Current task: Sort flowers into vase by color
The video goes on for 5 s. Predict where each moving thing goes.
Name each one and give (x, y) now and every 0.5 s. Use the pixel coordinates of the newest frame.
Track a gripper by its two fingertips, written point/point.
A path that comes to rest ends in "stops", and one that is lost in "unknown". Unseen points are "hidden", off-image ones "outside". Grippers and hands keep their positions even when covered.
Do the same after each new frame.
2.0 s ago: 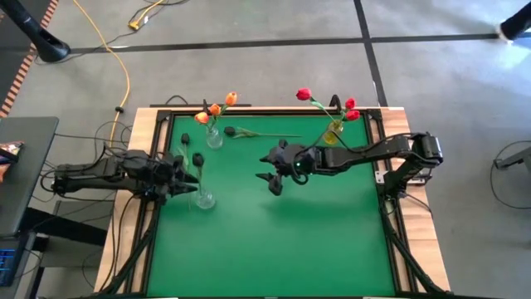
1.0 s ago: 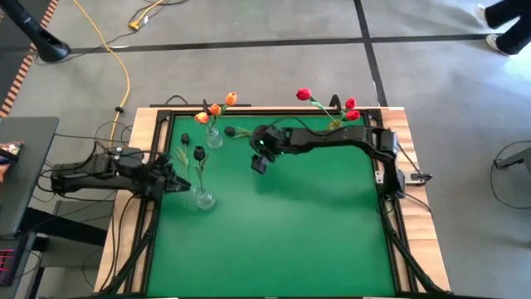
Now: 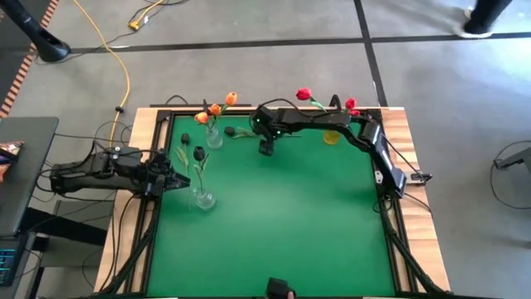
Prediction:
robot's right gripper: (261, 143)/(266, 131) (266, 146)/(269, 135) (262, 139)/(265, 128) (268, 137)/(272, 127) (271, 142)/(273, 134) (272, 137)/(272, 135) (274, 131)/(274, 130) (273, 131)/(275, 123) (277, 142)/(278, 133) (279, 145)/(280, 136) (281, 141)/(281, 141)

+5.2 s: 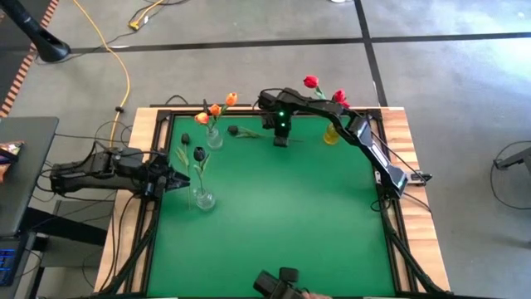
black tulip: (254, 134) (260, 122) (265, 111) (255, 94) (219, 102) (202, 121) (202, 119) (201, 118) (197, 142) (188, 159) (181, 162)
robot's left gripper: (190, 180)/(190, 184) (190, 181)/(189, 186) (190, 183)/(189, 187) (174, 160)/(172, 165) (202, 137)/(199, 146) (224, 132)/(223, 142) (224, 135)/(223, 141) (223, 141)/(223, 141) (212, 159)/(212, 159) (194, 181)/(194, 181) (194, 184)/(194, 184)
robot's right gripper: (282, 140)/(282, 140) (292, 139)/(292, 139) (298, 134)/(298, 134) (293, 125)/(293, 125) (243, 139)/(243, 139) (229, 151)/(229, 151) (230, 150)/(230, 150) (230, 152)/(230, 148) (236, 155)/(237, 143) (247, 165)/(247, 151) (247, 165)/(248, 152)

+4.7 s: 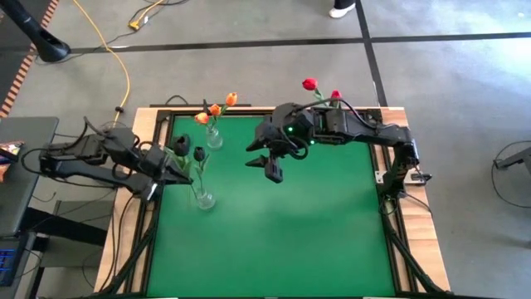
black tulip: (183, 162) (179, 163) (176, 159) (176, 156) (181, 156) (186, 157) (189, 156) (192, 156) (195, 159) (194, 164) (194, 164)
robot's left gripper: (193, 182)/(193, 182) (189, 181)/(189, 181) (187, 174)/(187, 174) (184, 171)/(184, 171) (194, 174)/(194, 174) (194, 175)/(194, 175) (194, 173)/(194, 173) (201, 178)/(201, 178) (201, 179)/(201, 181) (198, 181)/(197, 188) (185, 172)/(188, 177)

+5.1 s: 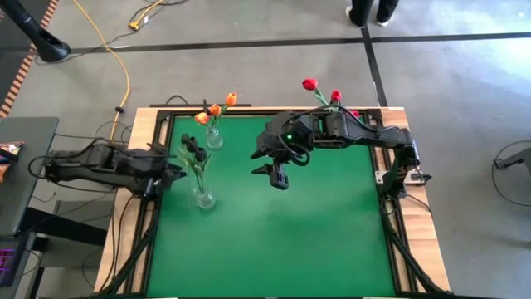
black tulip: (185, 162) (185, 162) (185, 162) (185, 162) (185, 162) (185, 162) (186, 162) (187, 155) (175, 131) (162, 99) (160, 110)
robot's left gripper: (183, 170)/(187, 175) (176, 170)/(185, 173) (173, 159)/(182, 161) (176, 160)/(185, 162) (181, 169)/(189, 170) (183, 173)/(191, 174) (185, 173)/(191, 174) (187, 170)/(187, 170) (180, 149)/(180, 149) (166, 114)/(166, 114) (168, 126)/(168, 126)
robot's right gripper: (252, 174)/(252, 160) (254, 175)/(253, 160) (255, 179)/(255, 165) (256, 184)/(255, 169) (258, 185)/(257, 170) (256, 178)/(256, 164) (256, 178)/(255, 164) (260, 180)/(259, 166) (261, 180)/(260, 166) (259, 179)/(259, 165) (256, 178)/(256, 164)

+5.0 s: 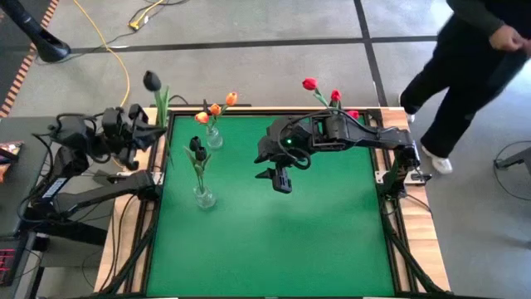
black tulip: (160, 110) (152, 140) (168, 158) (178, 163) (187, 168) (193, 170) (197, 170) (201, 174) (209, 171) (211, 174) (218, 180)
robot's left gripper: (168, 126)/(168, 126) (164, 155)/(163, 155) (175, 175)/(175, 175) (189, 181)/(189, 181) (191, 183)/(191, 183) (198, 188)/(198, 188) (203, 186)/(203, 186) (206, 188)/(206, 188) (208, 183)/(208, 183) (208, 186)/(208, 186) (208, 186)/(205, 193)
robot's right gripper: (256, 178)/(256, 164) (254, 176)/(254, 162) (251, 164)/(252, 150) (251, 161)/(252, 147) (249, 160)/(250, 146) stops

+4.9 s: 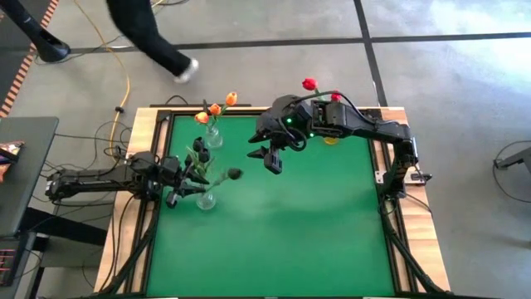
robot's left gripper: (209, 184)/(206, 190) (206, 193)/(201, 199) (194, 193)/(187, 199) (170, 180)/(161, 186) (169, 143)/(163, 151) (179, 150)/(176, 158) (184, 155)/(182, 162) (185, 157)/(185, 158) (192, 165)/(192, 165) (201, 171)/(201, 171) (207, 175)/(207, 175)
robot's right gripper: (248, 156)/(250, 143) (248, 156)/(250, 143) (248, 157)/(250, 144) (251, 164)/(252, 151) (266, 163)/(266, 150) (284, 157)/(285, 149) (300, 154)/(300, 151) (306, 150)/(306, 149) stops

